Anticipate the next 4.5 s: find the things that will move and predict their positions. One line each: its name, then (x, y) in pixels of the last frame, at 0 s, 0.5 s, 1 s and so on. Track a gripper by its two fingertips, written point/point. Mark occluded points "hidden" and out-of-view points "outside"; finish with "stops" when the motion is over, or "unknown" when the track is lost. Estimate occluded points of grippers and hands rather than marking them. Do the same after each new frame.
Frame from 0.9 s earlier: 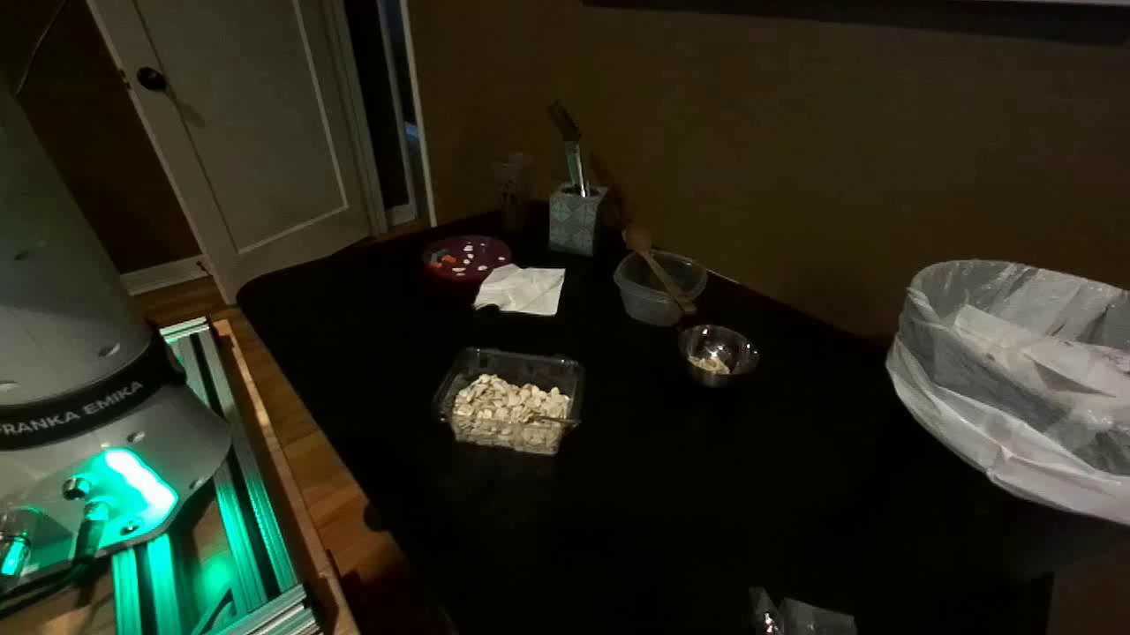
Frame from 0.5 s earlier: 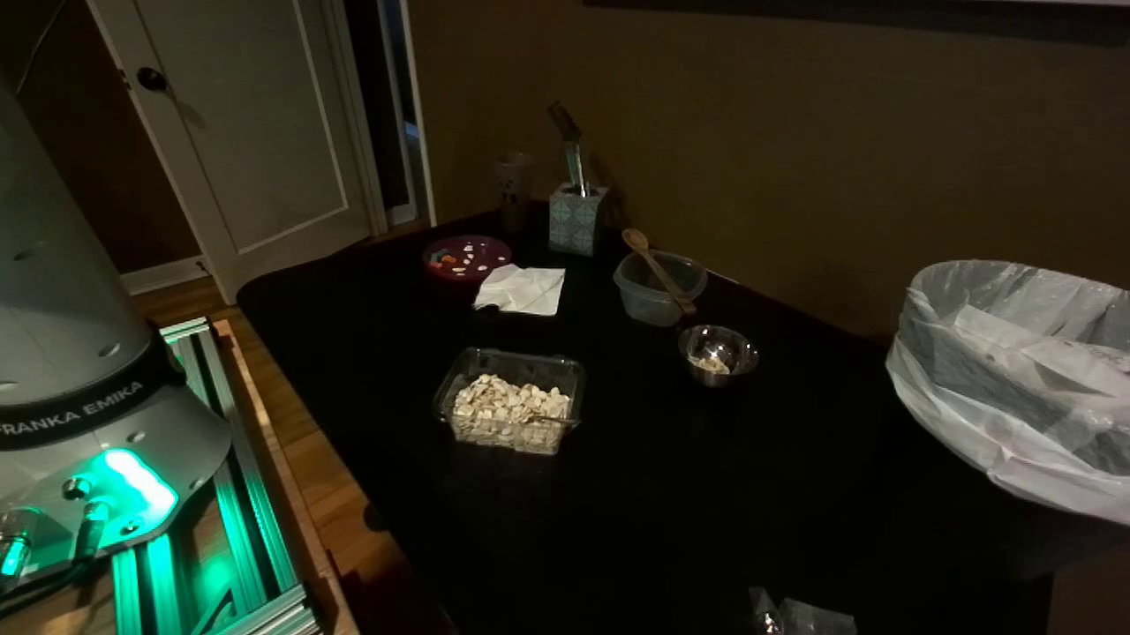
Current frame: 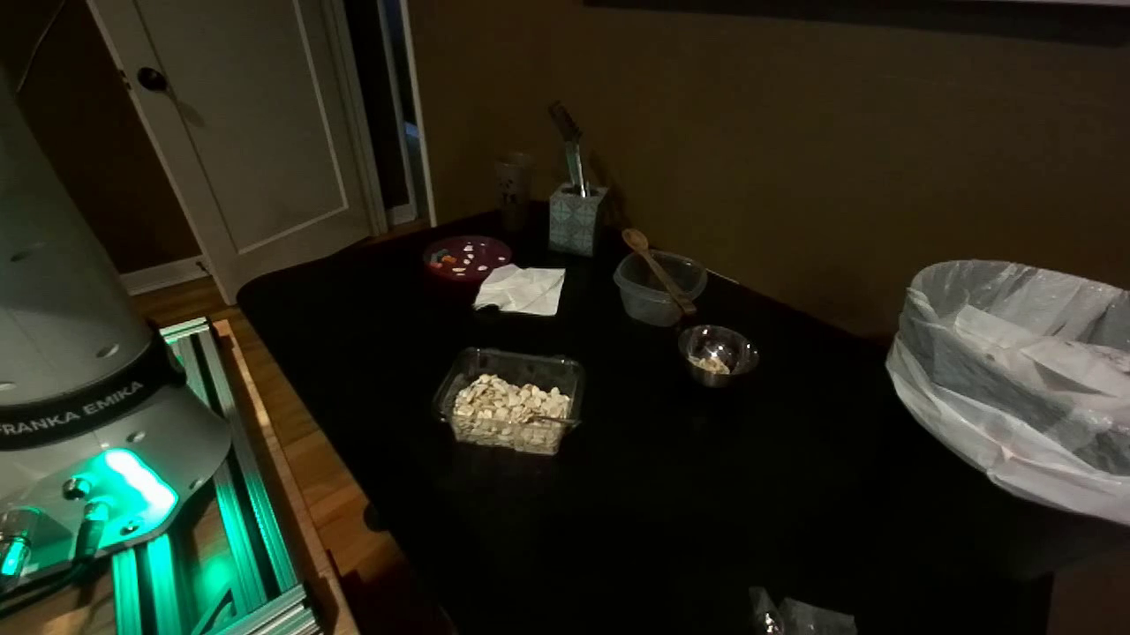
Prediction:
gripper: outside outside (632, 15)/outside (635, 13)/outside (644, 49)/(660, 20) (656, 155)/(685, 134) (657, 180)/(686, 164) (630, 246)/(667, 238) (631, 261)/(667, 249) (644, 272)/(671, 264)

